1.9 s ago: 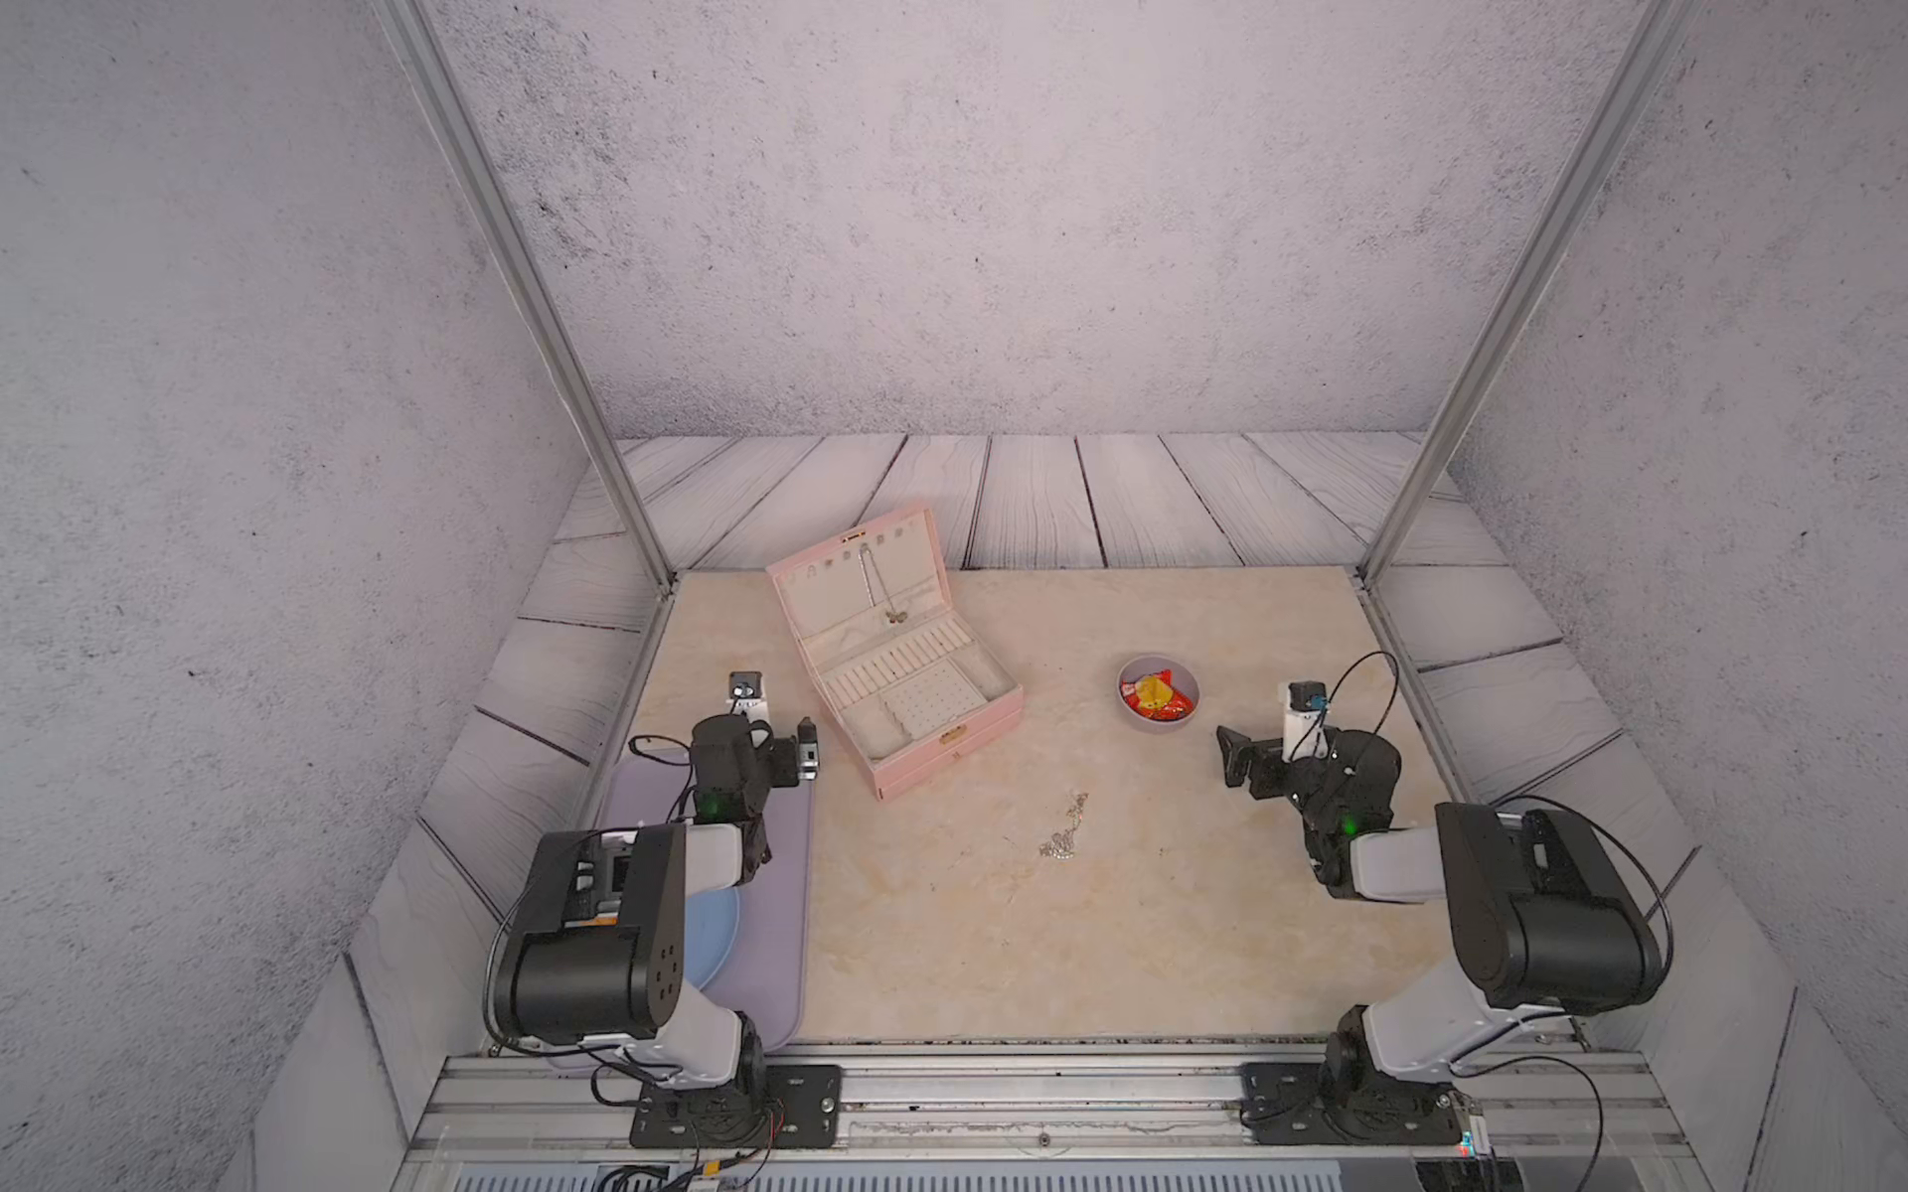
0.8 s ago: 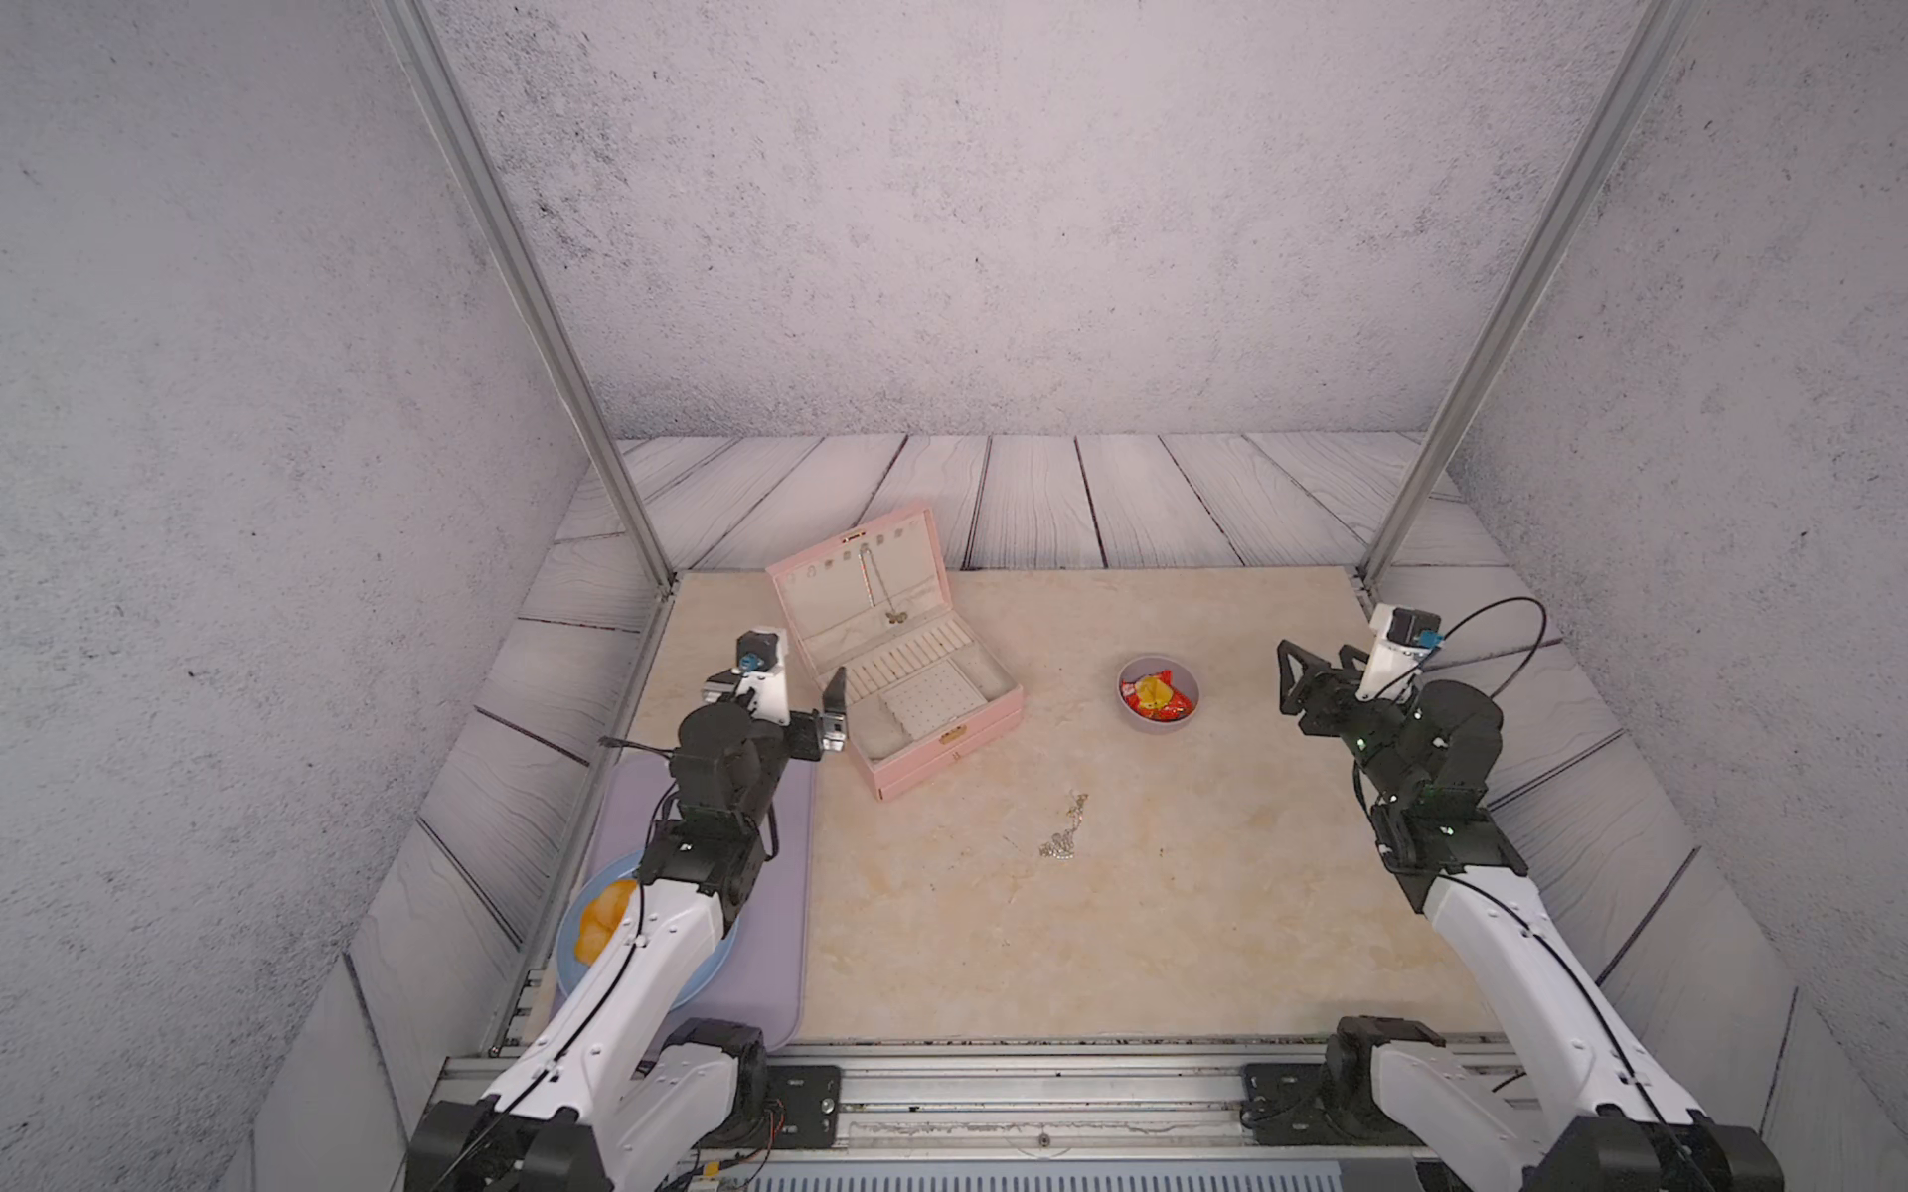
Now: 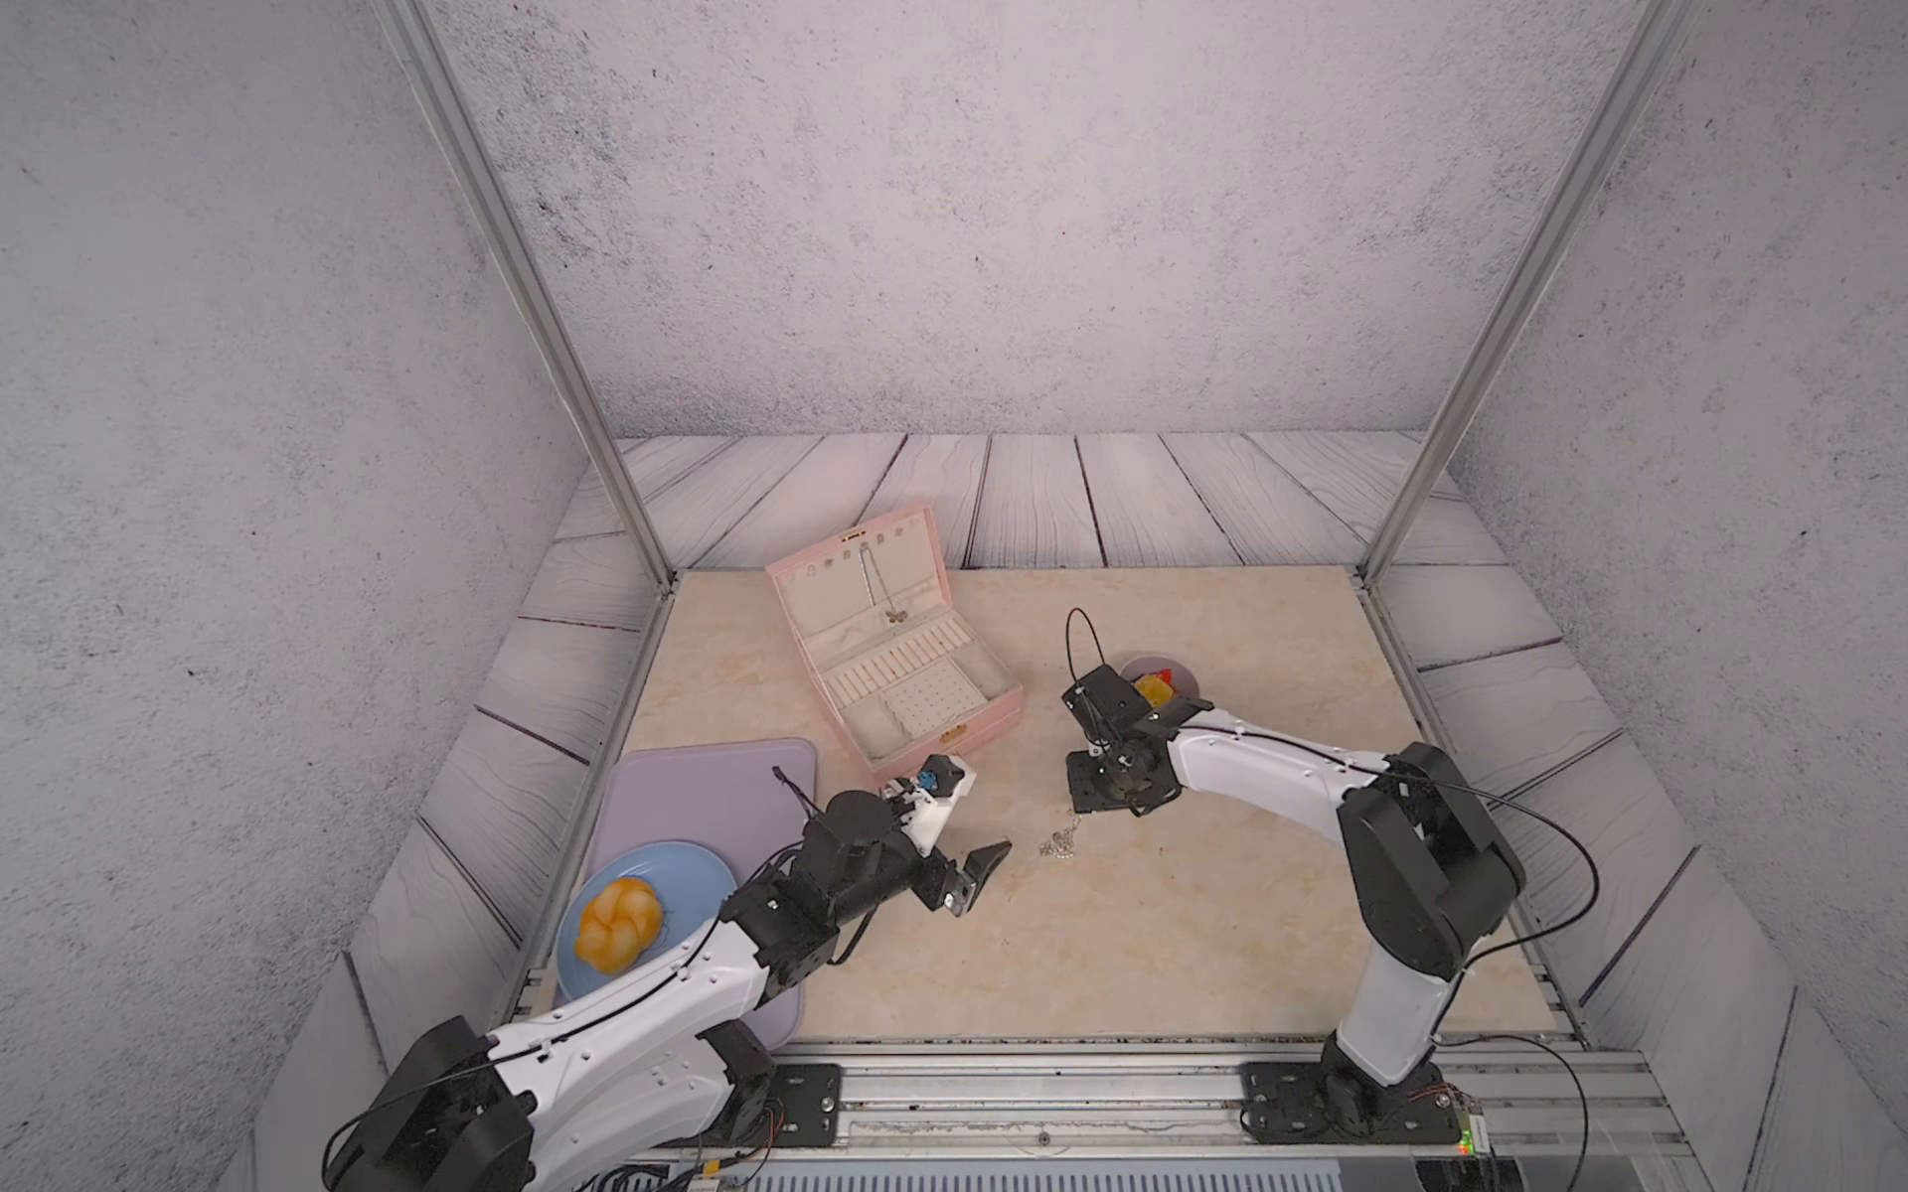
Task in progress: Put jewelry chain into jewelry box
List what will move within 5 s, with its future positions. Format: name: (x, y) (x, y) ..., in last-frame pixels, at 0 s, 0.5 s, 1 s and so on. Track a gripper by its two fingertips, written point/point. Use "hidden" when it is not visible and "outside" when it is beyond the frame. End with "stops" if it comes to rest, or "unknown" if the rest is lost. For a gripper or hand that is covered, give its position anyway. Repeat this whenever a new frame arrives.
silver jewelry chain: (1064, 831) (1064, 831) (1061, 830) (1057, 815) (1065, 809) (1072, 801) (1080, 787) (1085, 777) (1091, 769) (1094, 825) (1077, 857)
robot's left gripper: (951, 793)/(1007, 847) (954, 800)/(1009, 854) (954, 799)/(1009, 853) (985, 796)/(1035, 852) (1020, 783)/(1059, 826) (1038, 797)/(1069, 836) (1060, 811)/(1084, 846) (1077, 816)/(1091, 837) (1076, 833)/(1077, 835) (1056, 832)/(1058, 834) (1064, 857)/(1066, 859)
robot's right gripper: (1075, 795)/(1110, 792) (1073, 796)/(1092, 794) (1066, 793)/(1066, 793) (1067, 762)/(1067, 762) (1074, 755)/(1074, 754) (1082, 746)/(1083, 746) (1092, 728)/(1093, 728) (1095, 718)/(1095, 717) (1115, 708)/(1115, 708) (1127, 798)/(1127, 798) (1089, 864)/(1106, 860)

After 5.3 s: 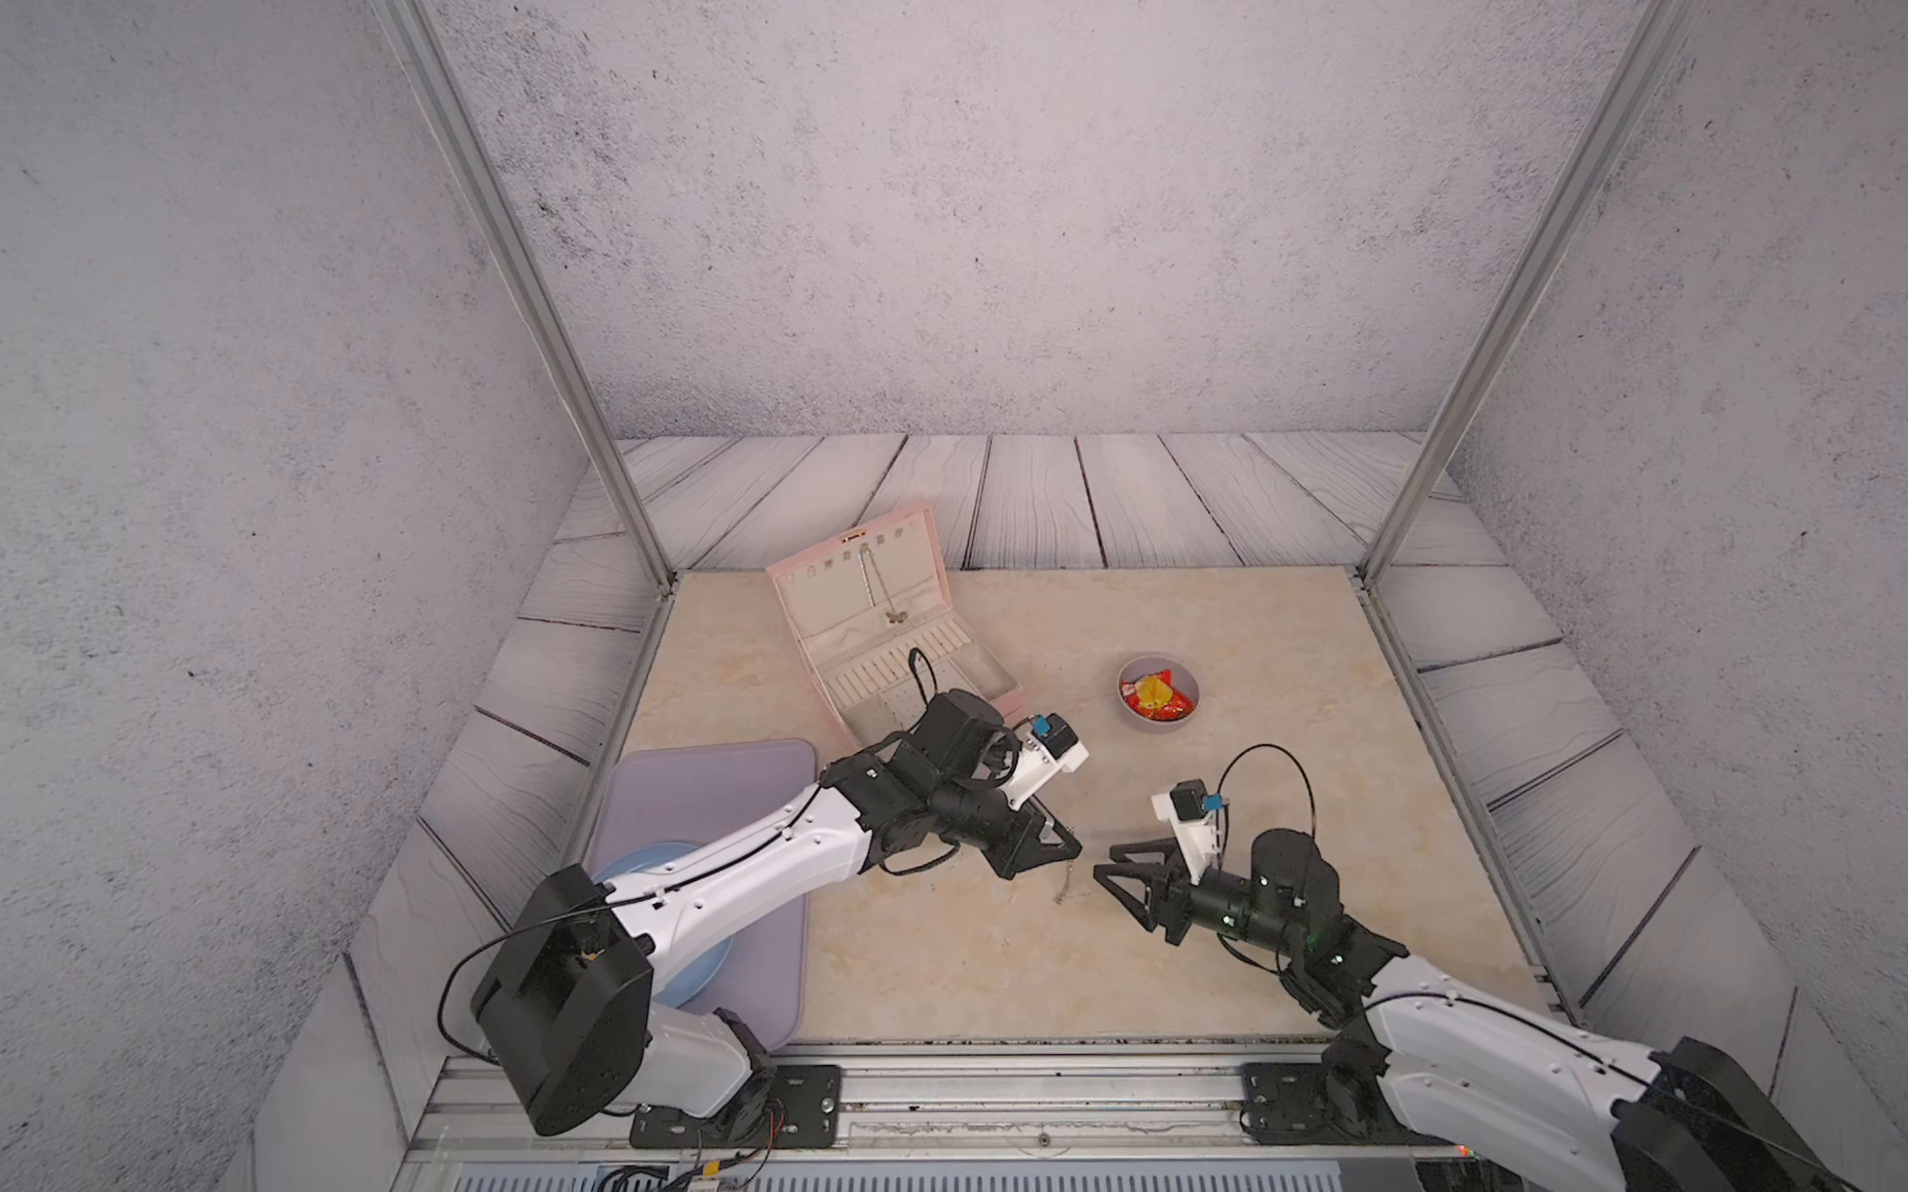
silver jewelry chain: (1067, 876) (1091, 888) (1111, 872) (1105, 848) (1112, 845) (1117, 846) (1117, 840) (1126, 822) (1130, 811) (1122, 820) (1118, 824)
robot's left gripper: (1077, 849)/(1078, 851) (1117, 848)/(1118, 850) (1129, 854)/(1130, 856) (1109, 855)/(1111, 857) (1122, 849)/(1123, 851) (1132, 841)/(1133, 843) (1117, 855)/(1118, 857) (1110, 851)/(1112, 853) (1062, 811)/(1105, 855) (839, 744)/(909, 726) (830, 753)/(873, 735)
robot's right gripper: (1095, 871)/(1111, 854) (1099, 878)/(1111, 849) (1098, 862)/(1102, 851) (1104, 831)/(1105, 830) (1091, 838)/(1093, 834) (1087, 842)/(1090, 834) (1107, 824)/(1107, 823) (1134, 790)/(1135, 789) stops

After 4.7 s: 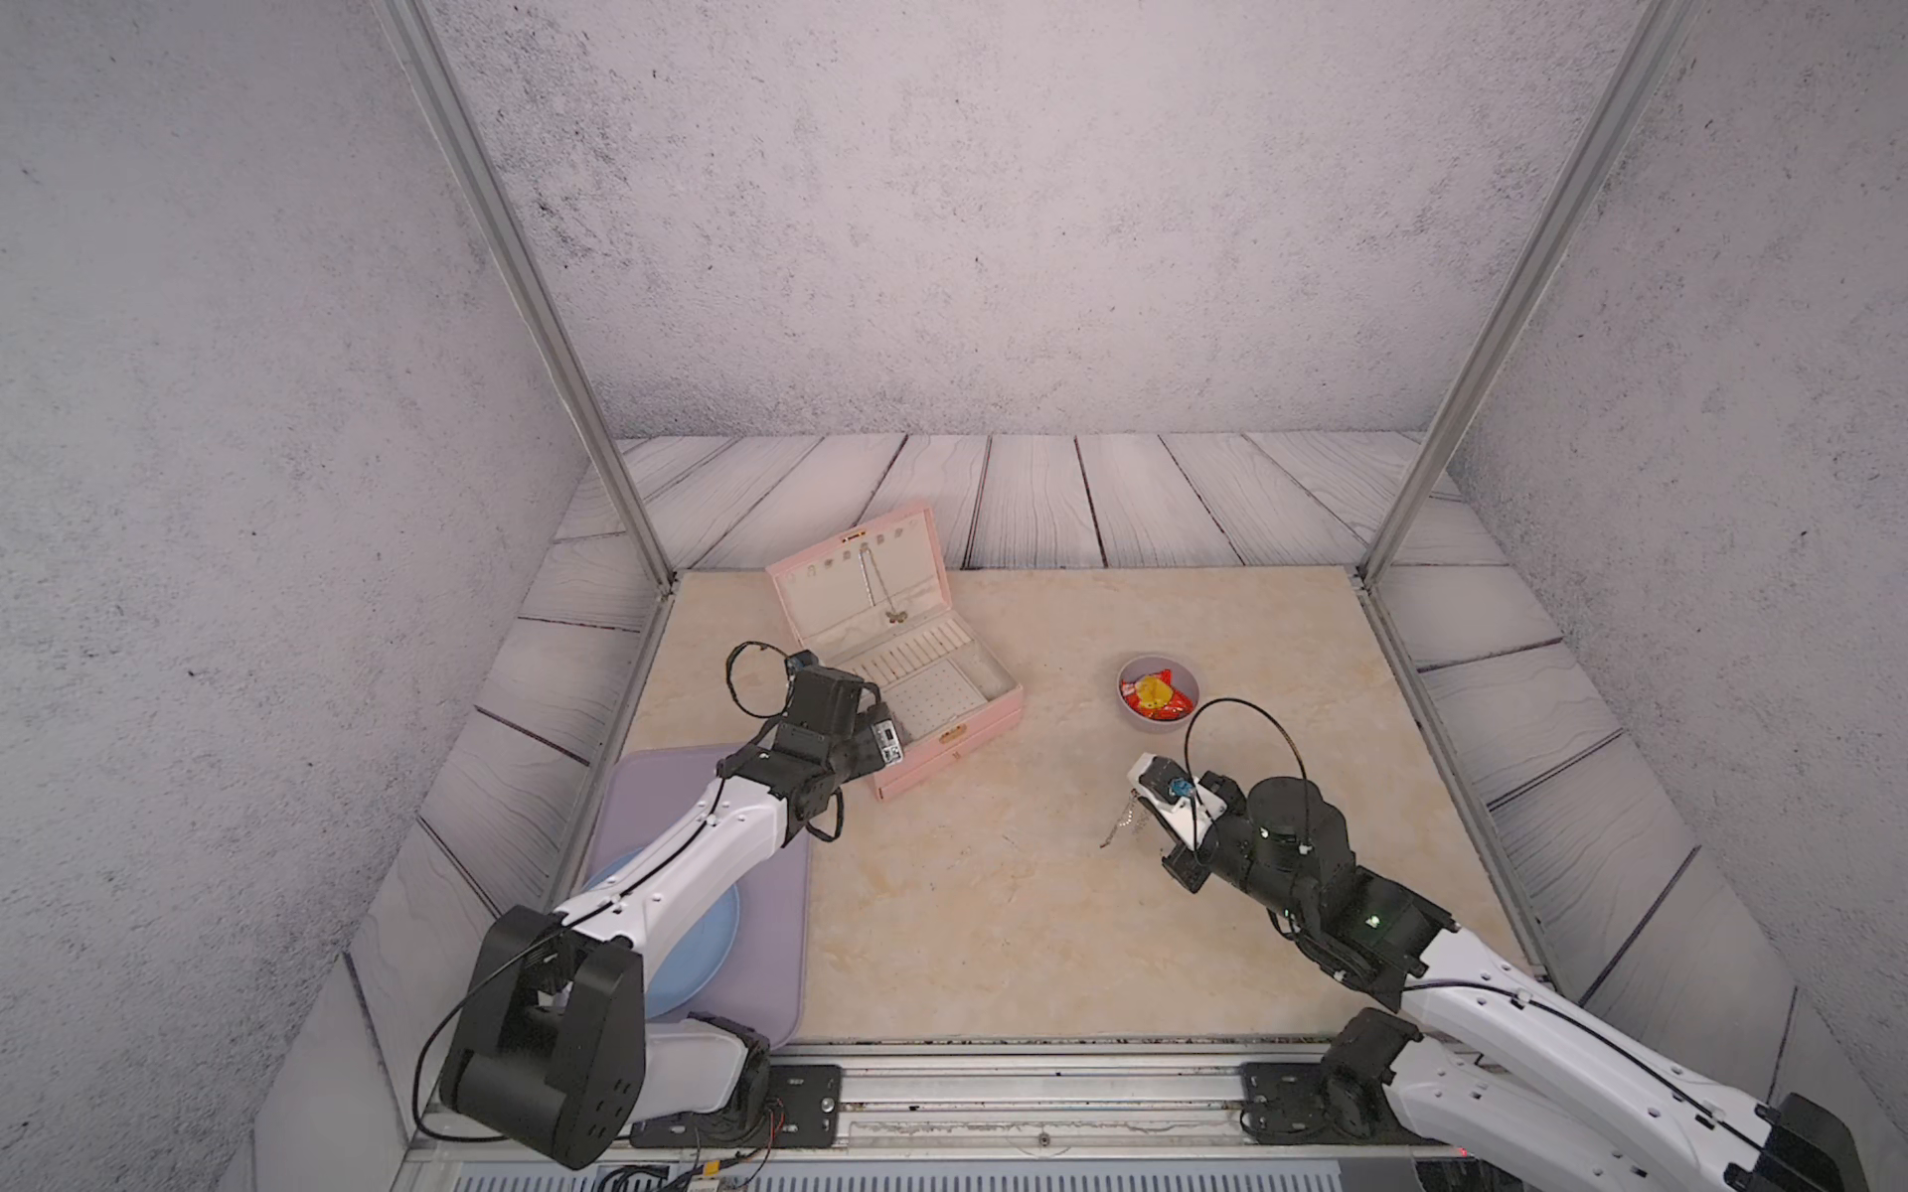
pink jewelry box: (894, 653) (894, 653) (975, 700) (1031, 760) stops
robot's left gripper: (818, 753)/(885, 728) (842, 750)/(868, 740) (889, 777)/(899, 776) (914, 790)/(951, 793) (968, 690)/(997, 720) (997, 647)/(1019, 678) (998, 632)/(1020, 662) (1006, 633)/(1022, 662) (1006, 644)/(1012, 664) (1006, 645)/(1008, 654) (993, 643)/(1017, 696)

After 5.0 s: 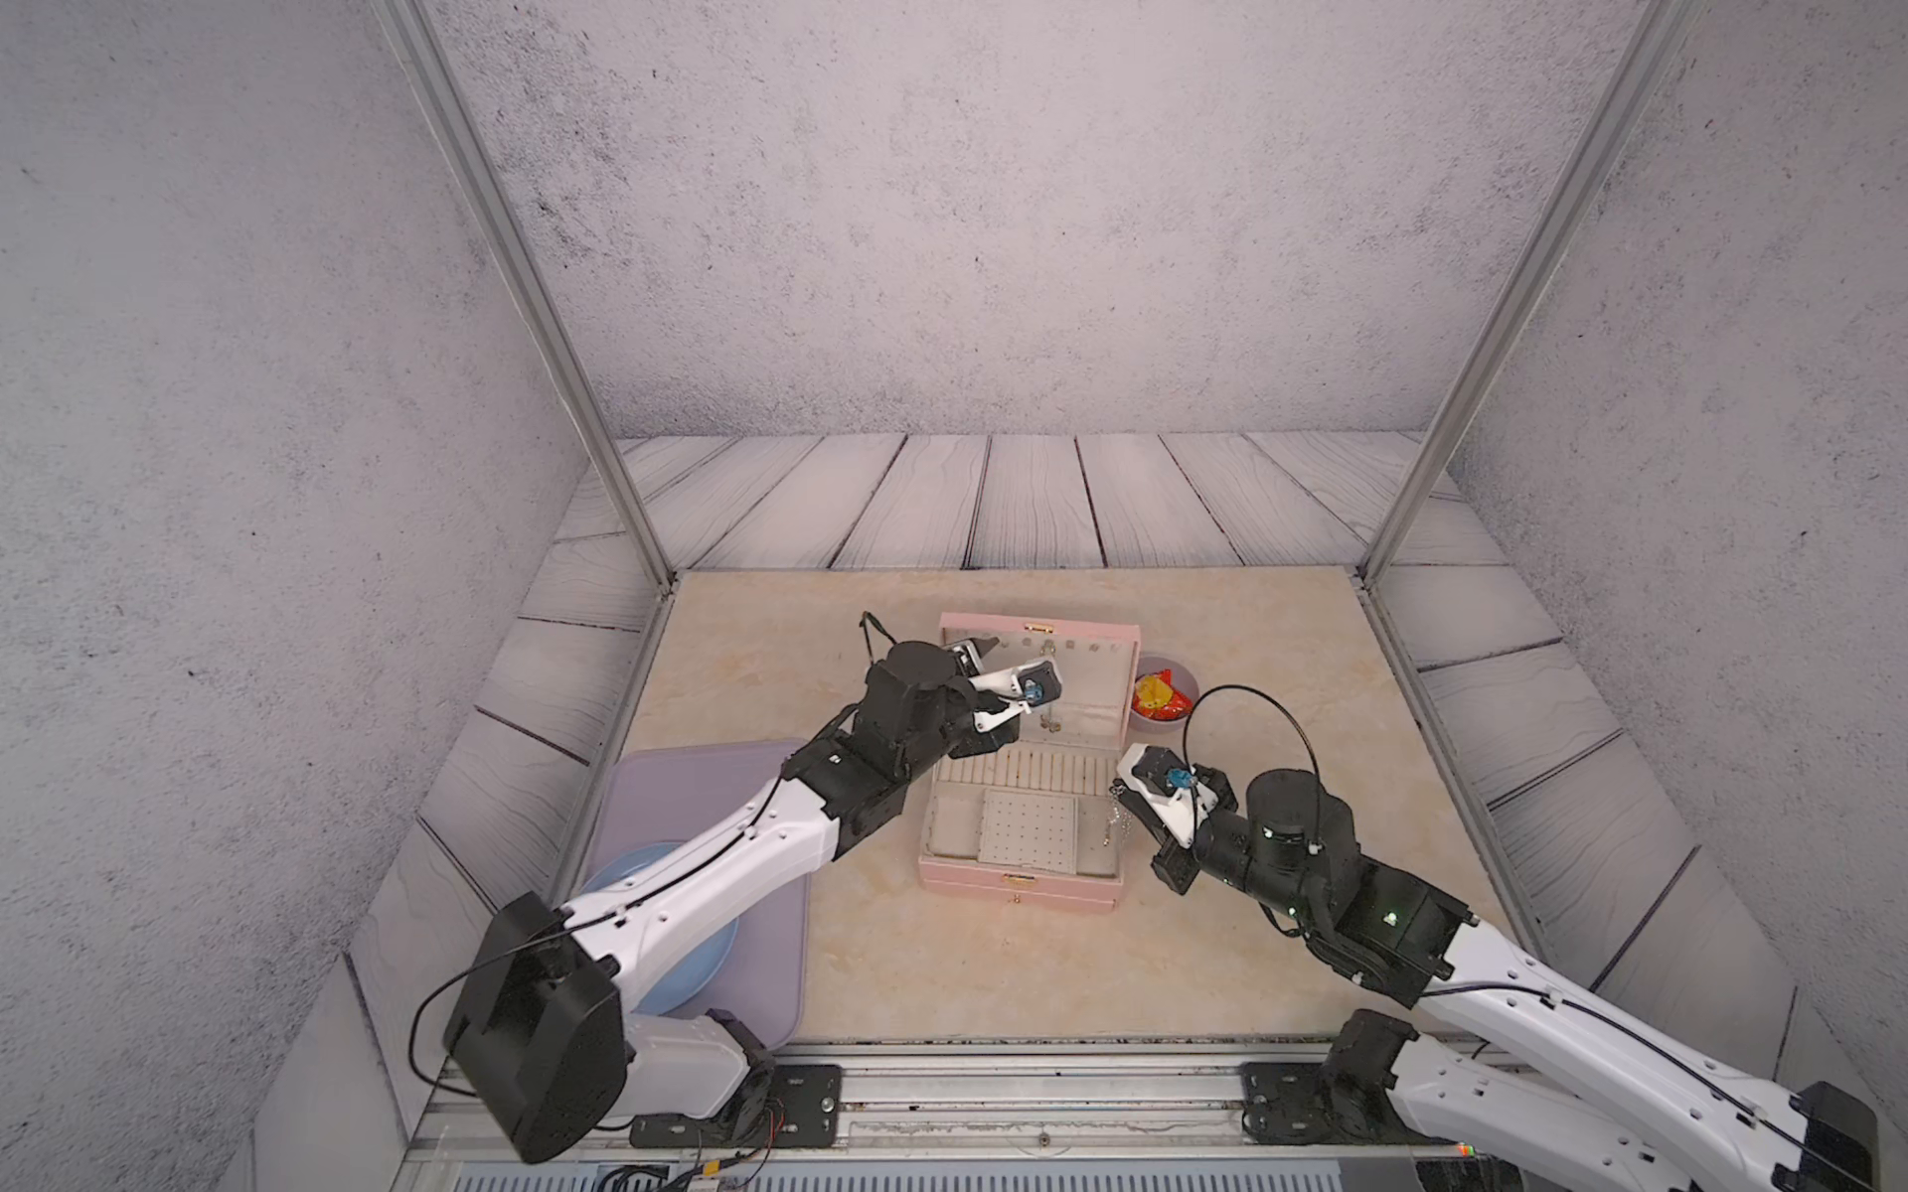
silver jewelry chain: (1112, 822) (1055, 778) (1020, 745) (1008, 736) (996, 715) (991, 686) (997, 670) stops
robot's left gripper: (993, 643)/(1017, 696) (955, 699)/(994, 737) (994, 726)/(1020, 754) (1000, 724)/(1015, 738) (994, 711)/(996, 712) (978, 679)/(980, 680) (982, 673)/(984, 673) stops
robot's right gripper: (1113, 790)/(1114, 789) (1059, 742)/(1059, 741) (1017, 711)/(1018, 710) (1008, 709)/(1009, 708) (1004, 693)/(1005, 693) (999, 670)/(1000, 669) (1010, 655)/(1011, 654) stops

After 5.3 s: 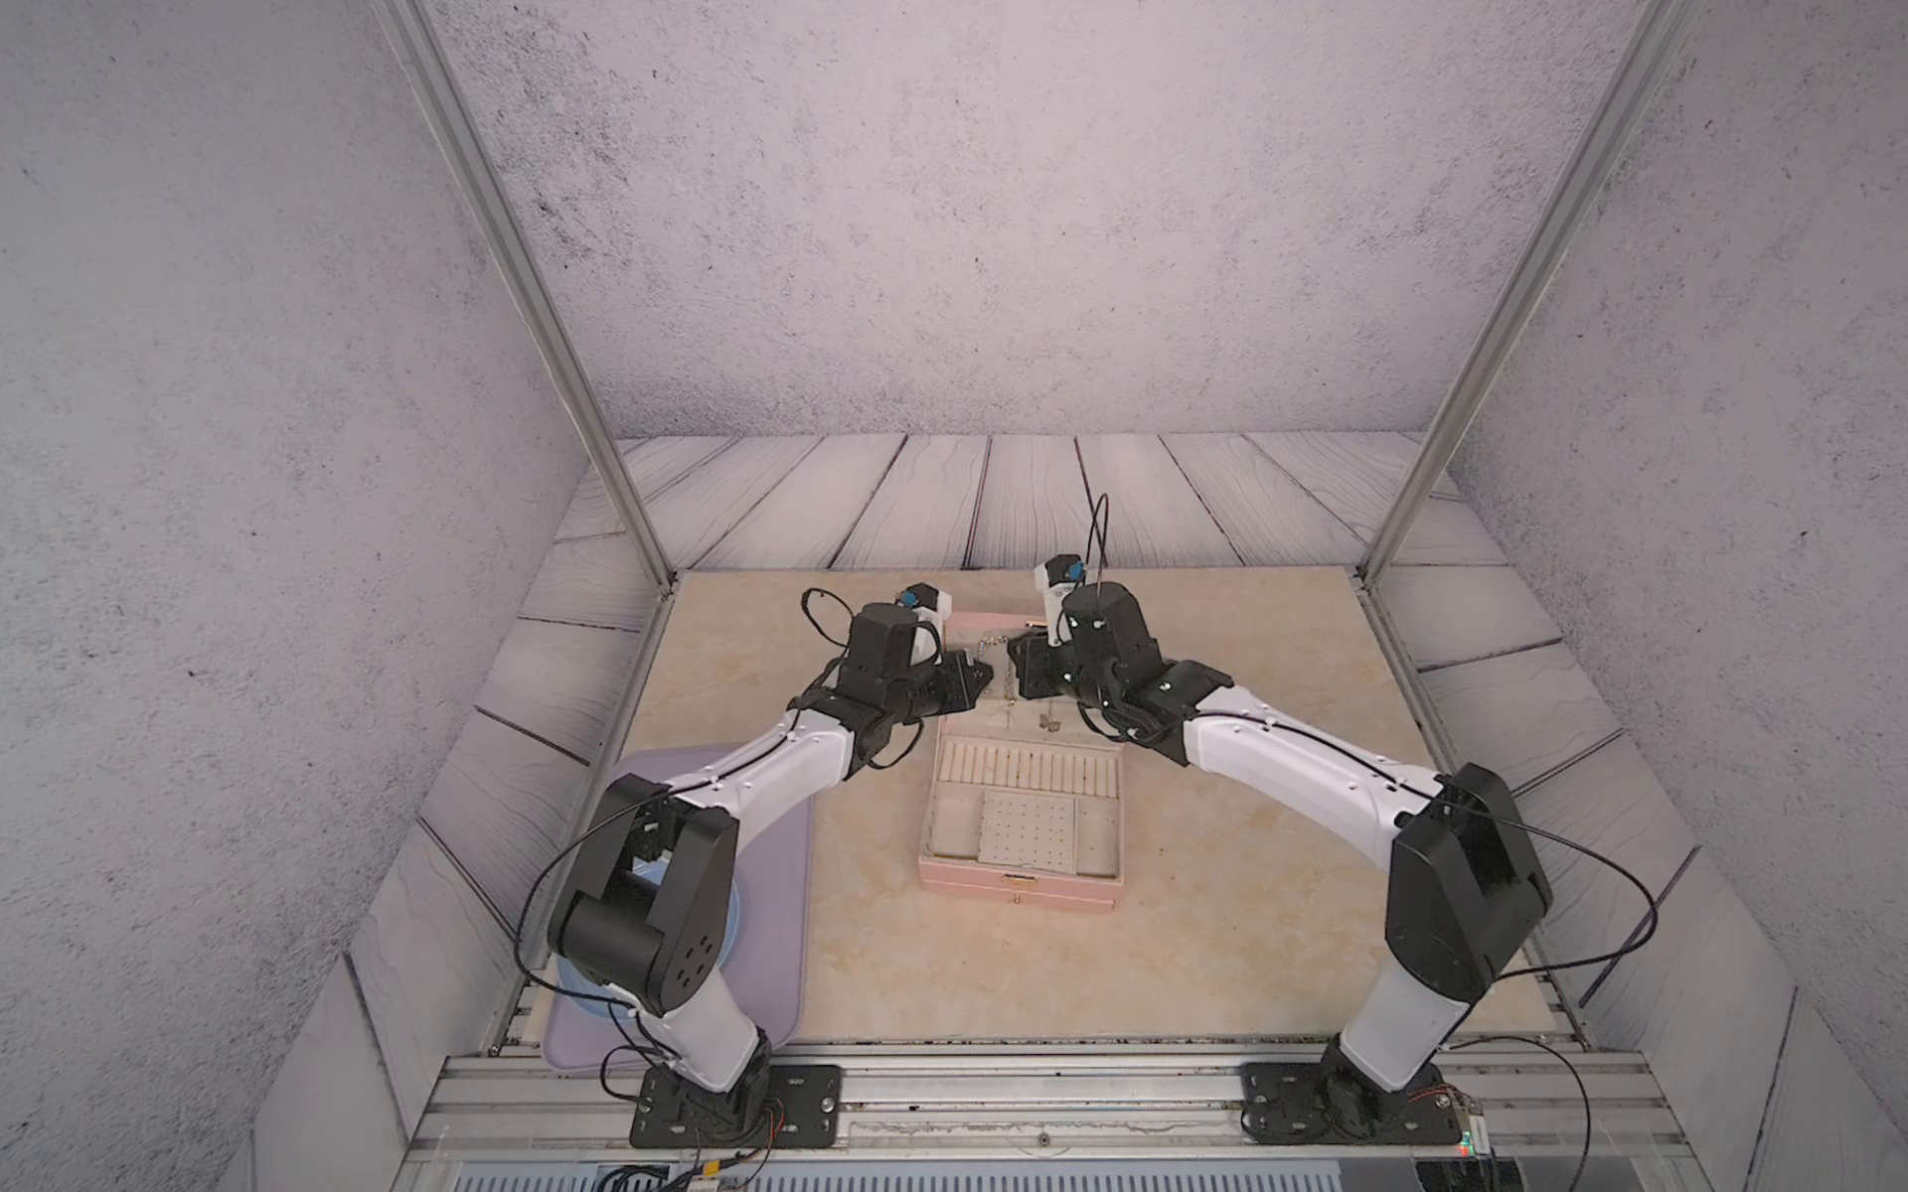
robot's left gripper: (989, 673)/(990, 673) (987, 677)/(994, 676) (975, 696)/(1000, 695) (915, 720)/(959, 720) (912, 800)/(960, 791) (914, 805)/(962, 795) (918, 811)/(966, 802) (925, 823)/(973, 814) (927, 829)/(975, 820) stops
robot's right gripper: (1010, 644)/(1023, 643) (1035, 639)/(1060, 632) (1038, 651)/(1073, 630) (998, 645)/(1028, 583) (1001, 670)/(1009, 618) stops

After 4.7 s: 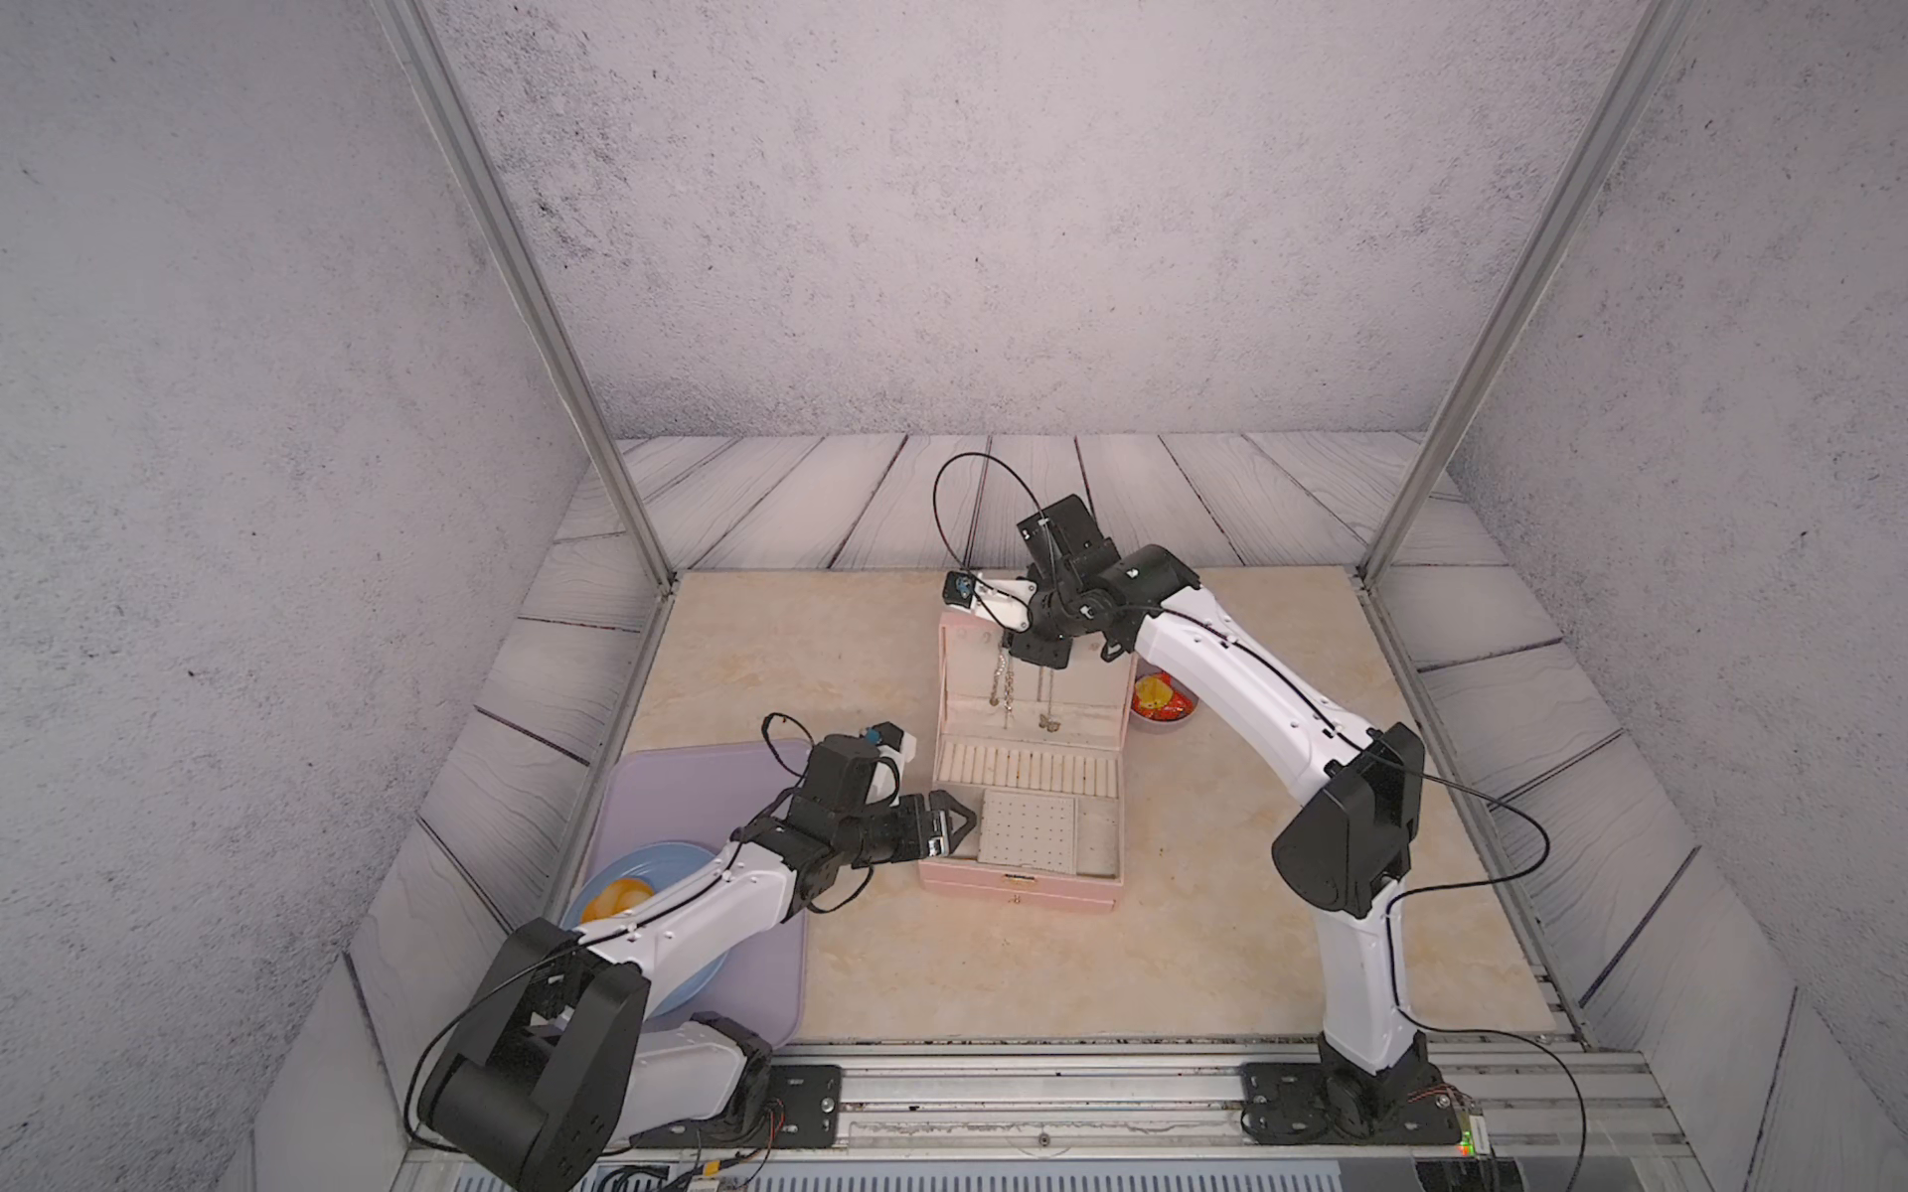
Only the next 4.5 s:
robot's left gripper: (928, 829)/(975, 821) (942, 835)/(990, 830) (951, 847)/(999, 845) (906, 806)/(961, 814) (968, 712)/(993, 747) (970, 692)/(982, 731) (970, 694)/(981, 723) (974, 709)/(974, 711) stops
robot's right gripper: (1006, 640)/(1012, 612) (1006, 622)/(1009, 609) (1015, 631)/(1023, 606) (1078, 640)/(1118, 598) (1094, 696)/(1140, 672) (1143, 677)/(1190, 663) (1134, 679)/(1180, 665) (1108, 688)/(1149, 677) (1067, 707)/(1088, 705) (1018, 699)/(1028, 699)

